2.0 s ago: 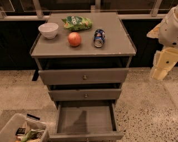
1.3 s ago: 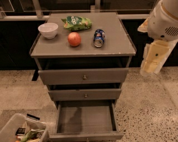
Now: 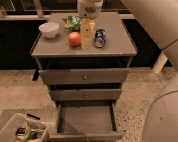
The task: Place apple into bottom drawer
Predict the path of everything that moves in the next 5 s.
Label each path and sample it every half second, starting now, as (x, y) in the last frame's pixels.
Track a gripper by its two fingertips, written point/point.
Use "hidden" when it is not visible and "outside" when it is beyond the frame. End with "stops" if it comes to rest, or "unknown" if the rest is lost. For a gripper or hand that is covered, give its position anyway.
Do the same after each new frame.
robot gripper with yellow fingers: (85, 48)/(85, 18) (81, 48)/(80, 20) (76, 48)/(75, 21) (67, 49)/(63, 26) (65, 48)/(63, 26) (72, 47)/(71, 28) (74, 47)/(74, 29) (73, 45)/(74, 31) (73, 43)/(74, 34) stops

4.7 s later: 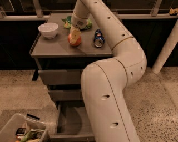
red apple: (75, 40) (74, 40) (76, 31) (80, 16) (75, 8) (76, 12) (80, 20) (84, 26) stops
robot gripper with yellow fingers: (73, 43)/(74, 34) (72, 44)/(73, 35) (73, 35)/(75, 25) (75, 21)/(78, 12) (68, 12)/(72, 3) (69, 18)/(73, 7) (72, 26)/(76, 14) (74, 33)/(79, 19) stops

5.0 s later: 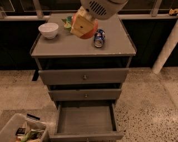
red apple: (85, 26) (88, 18) (90, 10) (95, 3) (107, 0) (124, 1) (126, 3) (138, 9) (146, 17) (150, 22) (149, 25)
robot gripper with yellow fingers: (75, 33)/(79, 18) (79, 26)/(83, 12) (81, 17)/(85, 5) (86, 9)/(91, 0) (102, 2)/(105, 0) (119, 5)/(120, 0) (120, 8)/(122, 0) (131, 16)/(133, 4) (139, 25)/(141, 9) (142, 32)/(144, 14) (140, 36)/(143, 16)

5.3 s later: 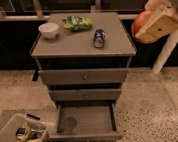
red apple: (148, 27) (148, 27) (148, 27) (142, 44) (141, 44) (135, 60) (129, 75) (127, 79) (120, 91) (109, 107) (102, 128)
robot gripper with yellow fingers: (139, 38)/(142, 18) (139, 38)/(142, 18) (139, 38)/(142, 18) (133, 55)/(138, 33) (133, 55)/(137, 33) (127, 71)/(133, 47) (121, 87)/(128, 62) (119, 91)/(125, 66) (112, 103)/(119, 78) (103, 119)/(109, 96) (97, 134)/(101, 118)

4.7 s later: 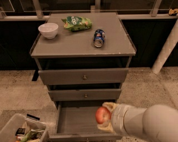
red apple: (104, 116) (100, 134) (100, 137) (102, 133) (103, 129) (100, 122) (100, 119) (99, 112) (100, 110) (100, 112) (100, 116)
robot gripper with yellow fingers: (98, 126)/(103, 105) (96, 138)/(100, 125) (96, 140)/(100, 129) (98, 137)/(102, 125) (100, 135)/(104, 121) (97, 127)/(101, 115) (97, 123)/(101, 112) (96, 116)/(101, 106) (97, 113)/(101, 104) (97, 115)/(101, 106) (97, 119)/(101, 111)

